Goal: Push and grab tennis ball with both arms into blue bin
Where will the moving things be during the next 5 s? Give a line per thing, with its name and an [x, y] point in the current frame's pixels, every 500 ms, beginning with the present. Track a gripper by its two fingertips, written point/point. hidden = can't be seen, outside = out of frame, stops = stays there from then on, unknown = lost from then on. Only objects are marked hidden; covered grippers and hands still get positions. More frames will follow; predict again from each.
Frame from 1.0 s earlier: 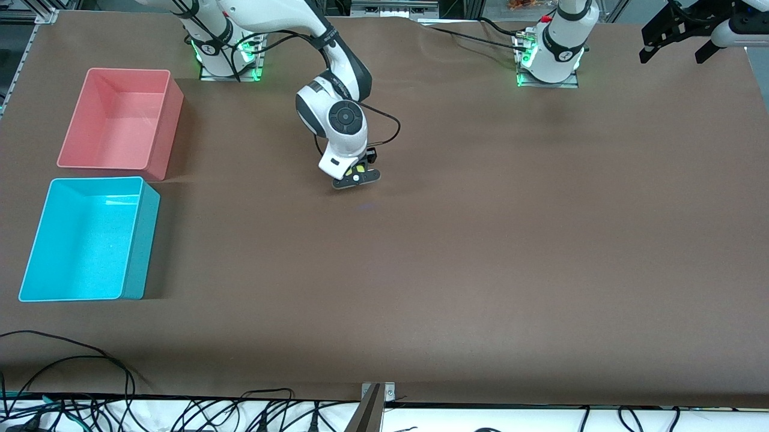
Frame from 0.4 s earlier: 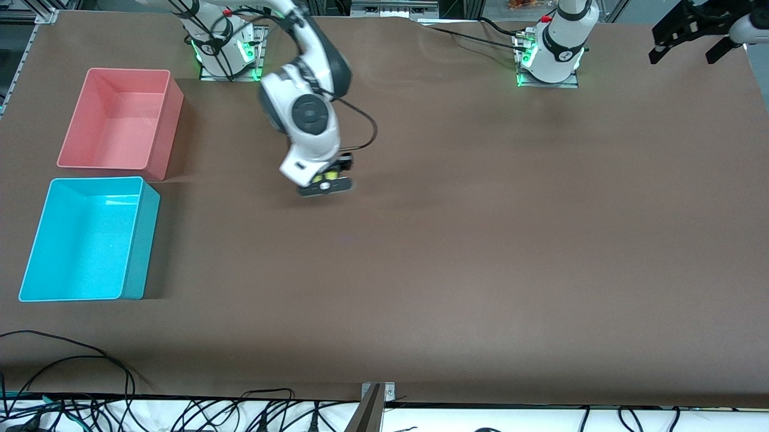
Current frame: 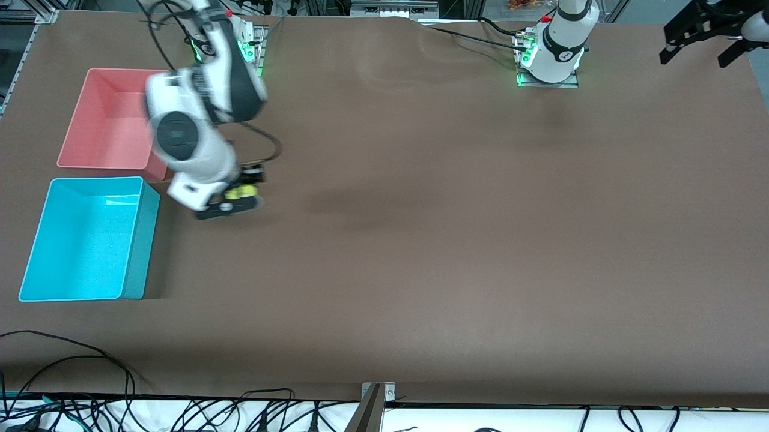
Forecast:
yellow tennis ball: [243, 192] [140, 188] [96, 188] [125, 203] stops
robot's left gripper: [665, 60]/[719, 63] [671, 71]/[725, 77] [664, 83]/[717, 89] [660, 86]/[713, 93] [659, 86]/[712, 93] stops
robot's right gripper: [227, 189]/[252, 184] [127, 187]/[152, 178] [88, 187]/[110, 177] [122, 203]/[138, 192] [116, 209]/[138, 193] [100, 198]/[121, 180] [84, 194]/[109, 177] [86, 187]/[118, 171] [91, 152]/[137, 147] [74, 139]/[119, 137] [80, 128]/[125, 128]

